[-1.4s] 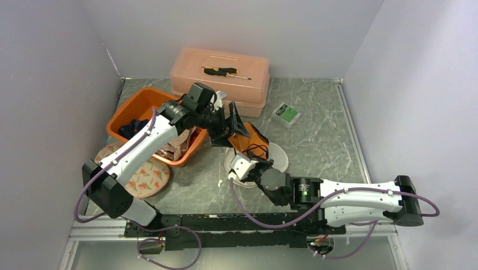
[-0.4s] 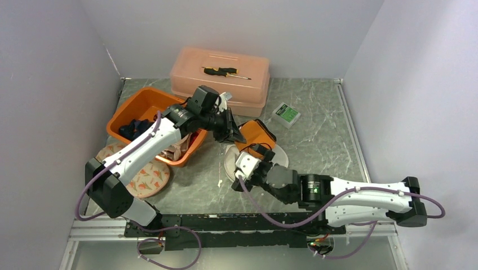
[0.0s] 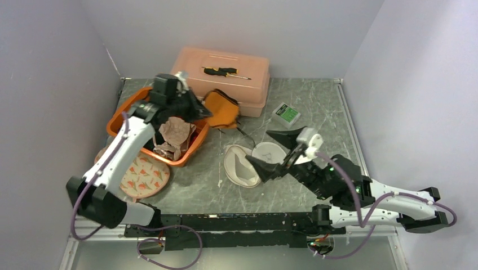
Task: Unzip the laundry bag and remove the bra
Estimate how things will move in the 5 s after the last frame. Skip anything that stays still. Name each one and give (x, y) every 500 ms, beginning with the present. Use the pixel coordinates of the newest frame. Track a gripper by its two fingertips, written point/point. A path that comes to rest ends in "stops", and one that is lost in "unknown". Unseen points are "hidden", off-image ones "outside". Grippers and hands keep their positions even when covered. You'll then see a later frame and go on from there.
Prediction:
orange bra: (220, 109) (198, 110) (175, 110) (152, 111) stops
robot's left gripper: (212, 115)/(212, 115) (161, 95)/(161, 95) (139, 102)/(139, 102) (147, 117)/(147, 117) (149, 125)/(149, 125) (139, 127)/(147, 114) (147, 116)/(148, 115) (186, 116)/(193, 111) (220, 162)/(233, 161) (223, 171)/(230, 170) (227, 172)/(227, 172)
robot's right gripper: (245, 155)/(265, 131) (250, 145)/(272, 134) (244, 165)/(263, 155) (247, 170)/(265, 160) (248, 170)/(265, 161) (249, 171)/(267, 161) (248, 172)/(267, 161) (257, 167)/(277, 160) (261, 161)/(277, 163) (263, 172)/(276, 179) (267, 165)/(278, 177)

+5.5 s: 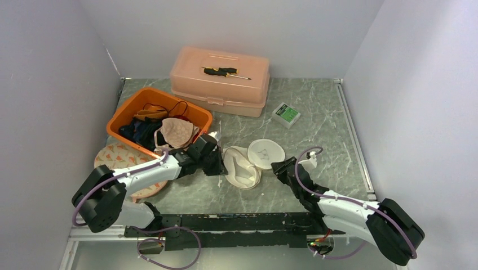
round white mesh laundry bag: (253, 163) (250, 153) (246, 135) (253, 151) (252, 154) (253, 154) stops
robot's left gripper: (227, 173)/(227, 173) (226, 172)/(226, 172) (239, 132)/(239, 132) (231, 154)/(231, 154) (230, 154)/(230, 154) (225, 154)/(231, 154) (228, 129)/(247, 124) (246, 122)/(265, 113) (252, 121)/(267, 111) (261, 119)/(262, 119) (261, 122)/(261, 122)
robot's right gripper: (273, 163)/(276, 166) (269, 150)/(270, 151) (271, 129)/(271, 129) (275, 139)/(276, 138) (273, 144)/(274, 144) (278, 142)/(278, 142) (275, 141)/(276, 141) (272, 143)/(273, 142) (271, 145)/(271, 145) (269, 147)/(269, 146) (255, 154)/(277, 141)

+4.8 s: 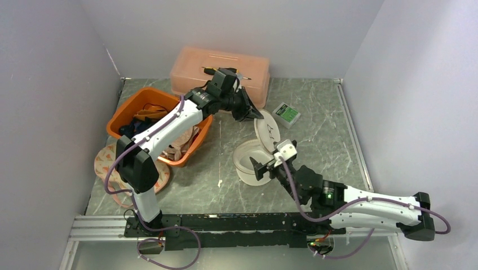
round white mesh laundry bag: (256, 152) (256, 157) (255, 161) (254, 164) (253, 166) (253, 165) (252, 166) stops
robot's left gripper: (263, 118)/(263, 118) (250, 137)/(250, 137) (250, 142)/(250, 142) (244, 153)/(244, 153) (244, 152)/(244, 152) (244, 153)/(244, 153) (241, 159)/(241, 159) (238, 160)/(238, 160) (237, 165)/(237, 165) (233, 165)/(234, 165) (232, 165)/(235, 165)
robot's right gripper: (251, 156)/(274, 142) (265, 141)/(284, 138) (274, 151)/(286, 156) (266, 166)/(273, 172) (262, 168)/(267, 172) (264, 169)/(264, 170) (272, 168)/(273, 168) (271, 168)/(272, 168) (270, 170)/(270, 170) (271, 167)/(282, 170) (254, 167)/(260, 167)

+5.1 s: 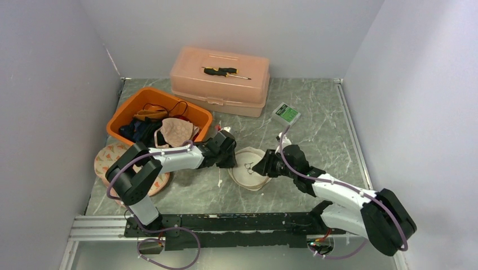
round white mesh laundry bag: (251, 169) (251, 169) (252, 169) (253, 169) (253, 169) (251, 169) (252, 168) (253, 167) (258, 164) (283, 150) (302, 140)
robot's left gripper: (233, 165)/(236, 165) (226, 165)/(239, 164) (242, 169)/(242, 169) (243, 172)/(243, 172) (244, 172)/(244, 172) (238, 164)/(246, 165) (208, 162)/(220, 163) (195, 171)/(207, 170) (187, 174)/(200, 172) stops
robot's right gripper: (253, 168)/(258, 168) (257, 169)/(262, 171) (259, 169)/(264, 170) (260, 168)/(266, 170) (261, 168)/(268, 170) (261, 156)/(272, 154) (240, 175)/(253, 169) (222, 186)/(233, 179) (229, 185)/(240, 180) (257, 162)/(268, 162) (280, 149)/(292, 153)

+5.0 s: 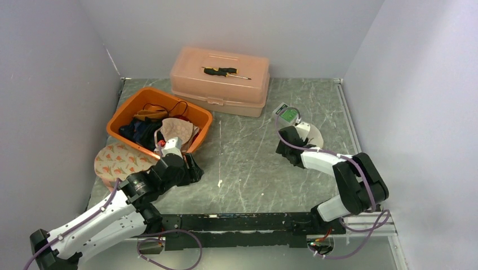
robot's left gripper: (190, 174)/(203, 171) (190, 172)/(203, 169) (196, 170)/(209, 168) (197, 169)/(210, 167) (196, 171)/(209, 168) (195, 171)/(208, 168) (189, 169)/(203, 166) (157, 149)/(174, 139) (133, 178)/(140, 158) (137, 184)/(139, 162) (125, 192)/(124, 170)
robot's right gripper: (281, 148)/(293, 152) (263, 144)/(276, 146) (289, 139)/(295, 142) (282, 141)/(290, 144) (298, 133)/(303, 136) (292, 139)/(296, 143) (288, 122)/(299, 129) (255, 161)/(266, 161) (251, 162)/(260, 159) (251, 168)/(259, 164) (250, 169)/(258, 165)

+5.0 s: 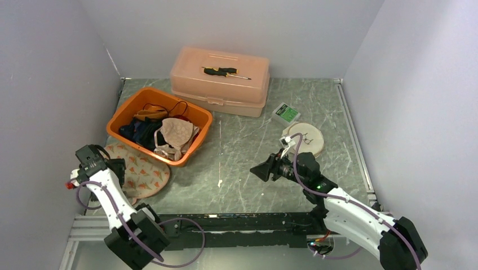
peach floral laundry bag: (132, 171) (132, 171) (132, 171) (132, 171) (133, 171) (143, 176) (170, 184) (206, 168) (243, 151) stops
robot's left gripper: (124, 192)/(124, 170) (127, 171)/(132, 149) (138, 153)/(149, 135) (141, 141)/(153, 126) (143, 141)/(156, 126) (143, 141)/(156, 127) (143, 141)/(156, 127) (156, 124)/(170, 116) (197, 131)/(215, 130) (210, 162)/(228, 163) (201, 164)/(220, 161)
robot's right gripper: (250, 169)/(258, 165) (228, 183)/(235, 179) (195, 179)/(203, 180) (166, 175)/(174, 179) (161, 178)/(168, 183) (175, 185)/(175, 185) (203, 187)/(203, 187) (250, 160)/(250, 160) (274, 157)/(274, 157) (266, 172)/(276, 175) (270, 156)/(283, 159)

